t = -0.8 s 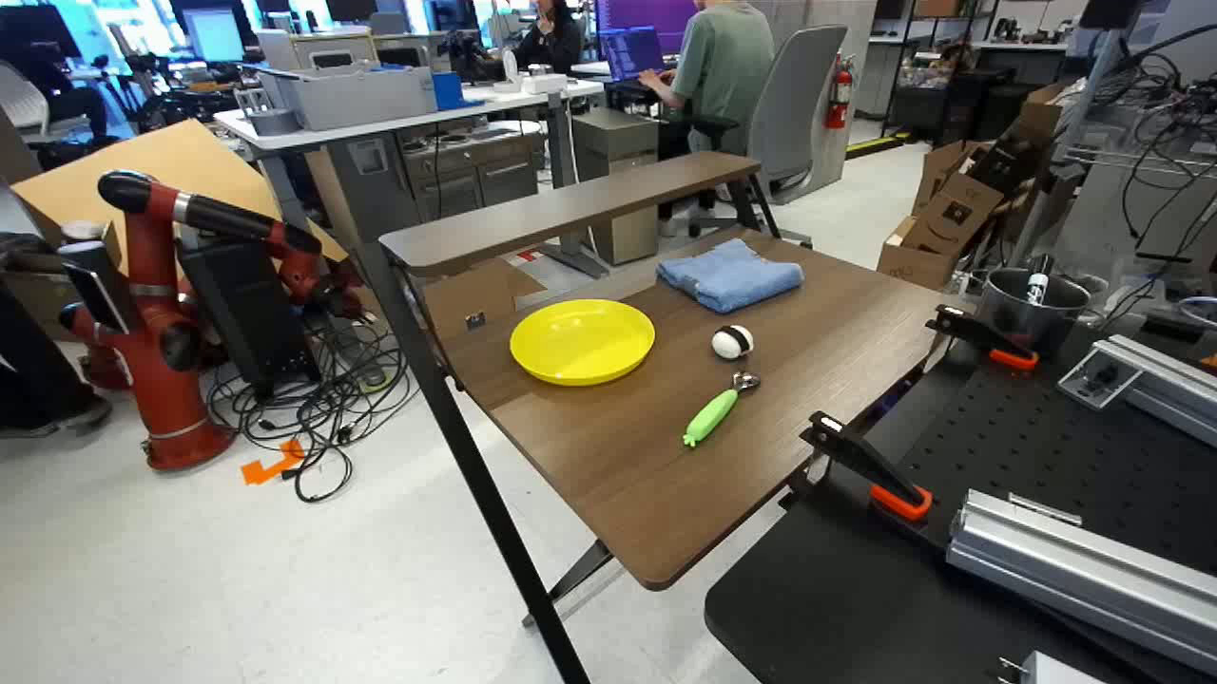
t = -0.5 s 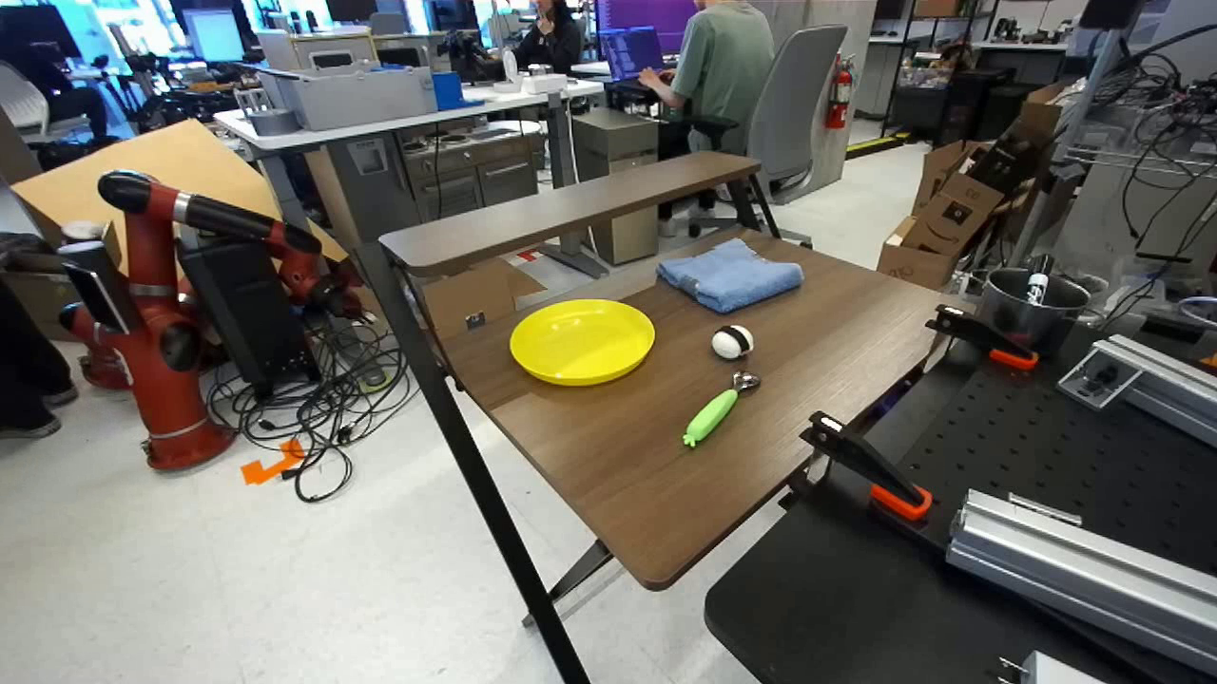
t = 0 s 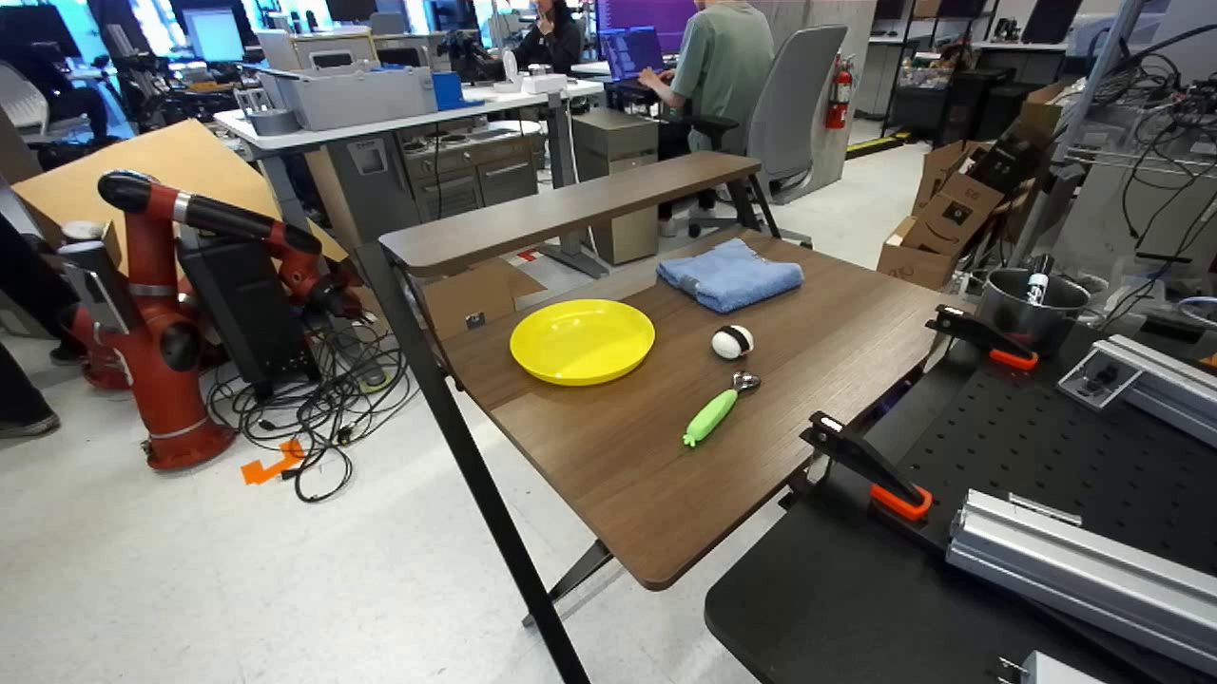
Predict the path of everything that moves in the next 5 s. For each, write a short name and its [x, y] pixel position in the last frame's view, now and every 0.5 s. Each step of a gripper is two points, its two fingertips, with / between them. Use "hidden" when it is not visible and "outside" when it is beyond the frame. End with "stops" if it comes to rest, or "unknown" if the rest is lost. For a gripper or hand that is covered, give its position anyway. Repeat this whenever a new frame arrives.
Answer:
folded blue towel: [730, 276] [730, 276] [730, 276] [730, 276] [730, 276] [730, 276] [730, 276] [730, 276] [730, 276] [747, 274] [767, 274]
gripper: [1041, 37]/[963, 18] [935, 81]/[854, 67] [843, 126]/[770, 117] [793, 156]/[727, 149] [778, 182]/[718, 176] [769, 213]/[712, 208] [766, 254]/[710, 252] [761, 272]/[707, 270] [763, 280]/[708, 278] [779, 290]/[725, 291] [796, 291]/[742, 295]

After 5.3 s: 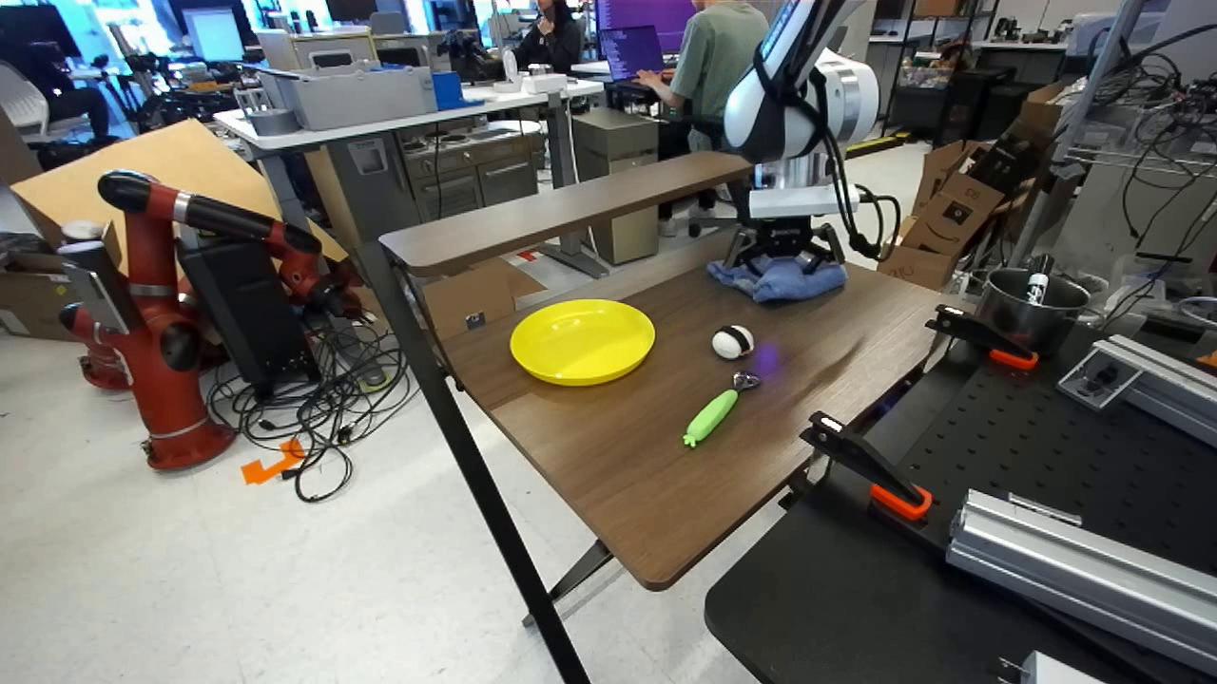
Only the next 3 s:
folded blue towel: [780, 274] [811, 280] [860, 291] stops
gripper: [811, 291]/[756, 295] [842, 298]/[786, 303] [892, 304]/[834, 311] [914, 309]/[856, 317] [900, 268]/[842, 272] [910, 210]/[849, 209] [919, 202]/[856, 201]

